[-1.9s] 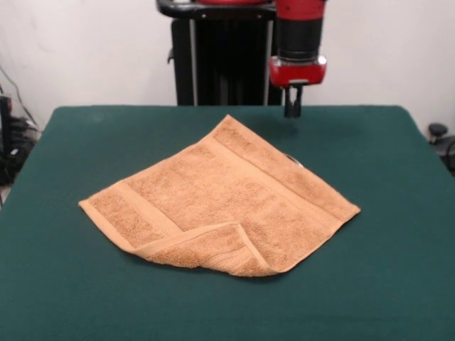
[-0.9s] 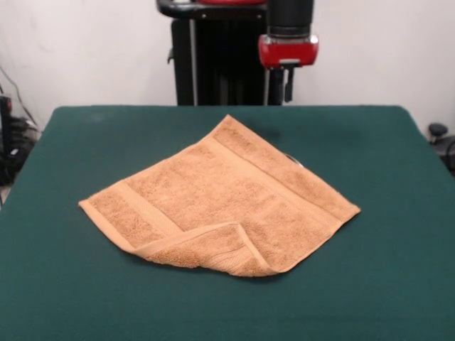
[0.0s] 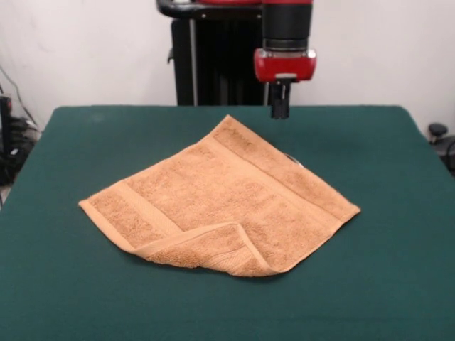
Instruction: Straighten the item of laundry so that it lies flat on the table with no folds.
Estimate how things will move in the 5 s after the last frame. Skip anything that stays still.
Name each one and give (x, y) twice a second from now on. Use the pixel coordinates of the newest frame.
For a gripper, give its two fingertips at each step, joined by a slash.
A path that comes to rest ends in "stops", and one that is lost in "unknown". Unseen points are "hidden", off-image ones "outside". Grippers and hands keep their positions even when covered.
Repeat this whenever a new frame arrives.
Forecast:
gripper: (281, 118)/(281, 118) (275, 133)/(275, 133) (270, 156)/(270, 156) (270, 155)/(270, 155) (268, 146)/(268, 146) (269, 119)/(269, 119) (280, 126)/(280, 126) (275, 162)/(275, 162) (253, 202)/(253, 202) (233, 247)/(233, 247) (240, 265)/(240, 265)

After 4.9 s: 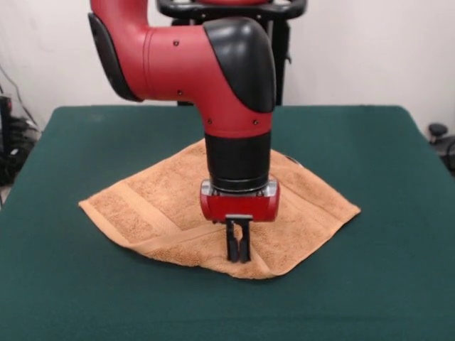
orange towel: (225, 205) (225, 206) (226, 206) (227, 206) (227, 205) (227, 206) (228, 208) (228, 211) (230, 225) (234, 246) (234, 253)
gripper: (239, 262)/(239, 262) (244, 265)/(241, 265) (273, 267)/(243, 267) (265, 268)/(250, 268) (258, 269)/(258, 269) (258, 271)/(258, 271) (258, 276)/(258, 276) (260, 282)/(260, 282) (266, 299)/(266, 299) (272, 323)/(272, 323) (290, 314)/(290, 314)

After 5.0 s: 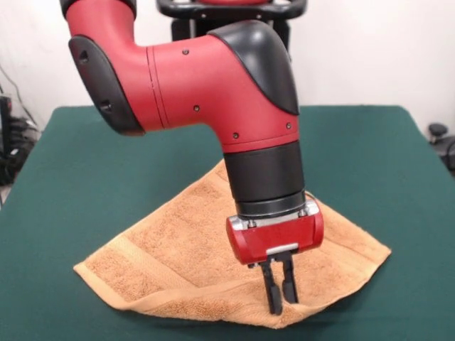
gripper: (290, 313)/(290, 313) (291, 310)/(291, 310) (317, 304)/(282, 312) (323, 303)/(289, 312) (318, 302)/(284, 310) (281, 294)/(247, 301) (271, 289)/(238, 296) (285, 289)/(253, 296) (298, 291)/(267, 299) (298, 292)/(267, 299) (280, 297)/(275, 299)

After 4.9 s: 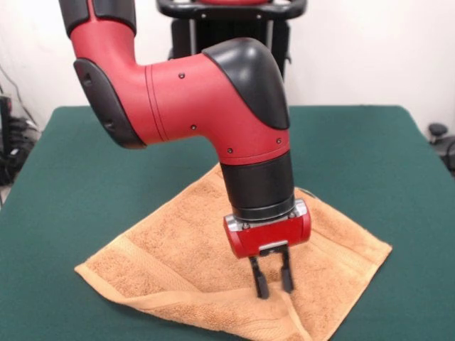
orange towel: (239, 259) (239, 259) (239, 258) (236, 258) (234, 262) (237, 270) stops
gripper: (287, 295)/(272, 298) (278, 299)/(278, 299) (279, 296)/(278, 296) (258, 274)/(258, 274) (247, 301)/(246, 301) outside outside outside (316, 335)/outside (327, 251)/(295, 263) (322, 231)/(288, 242)

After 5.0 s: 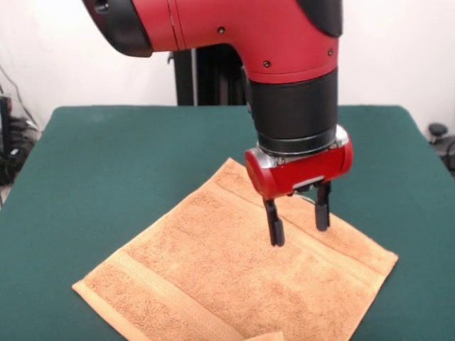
orange towel: (237, 274) (237, 274) (237, 274) (237, 275) (237, 273) (236, 272) (233, 265) (230, 253) (229, 247) (229, 237) (229, 231)
gripper: (322, 231)/(288, 242) (295, 249)/(263, 257) (297, 263)/(270, 270) (295, 273)/(268, 279) (293, 269)/(265, 273) (292, 269)/(264, 272) (288, 263)/(260, 266) (276, 239)/(249, 241) (275, 234)/(248, 236) (274, 224)/(247, 225) (274, 219)/(248, 220)

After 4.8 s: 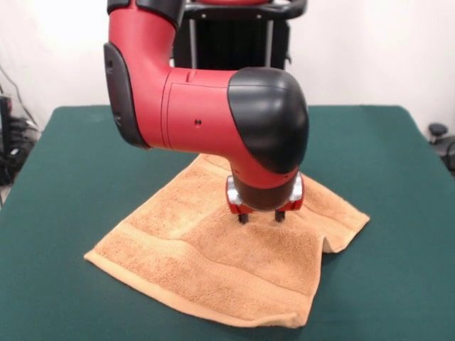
orange towel: (229, 234) (229, 228) (229, 227) (228, 227) (228, 227) (229, 226) (229, 226) (229, 226) (239, 224) (252, 221) (271, 216)
gripper: (274, 222)/(248, 222) (274, 216)/(248, 217) (273, 217)/(247, 217) (271, 220)/(245, 219) (272, 220)/(246, 219) (272, 217)/(246, 216) (273, 218)/(248, 216) (272, 217)/(250, 216) (279, 216)/(257, 216) (306, 213)/(286, 214) (328, 204)/(308, 207)

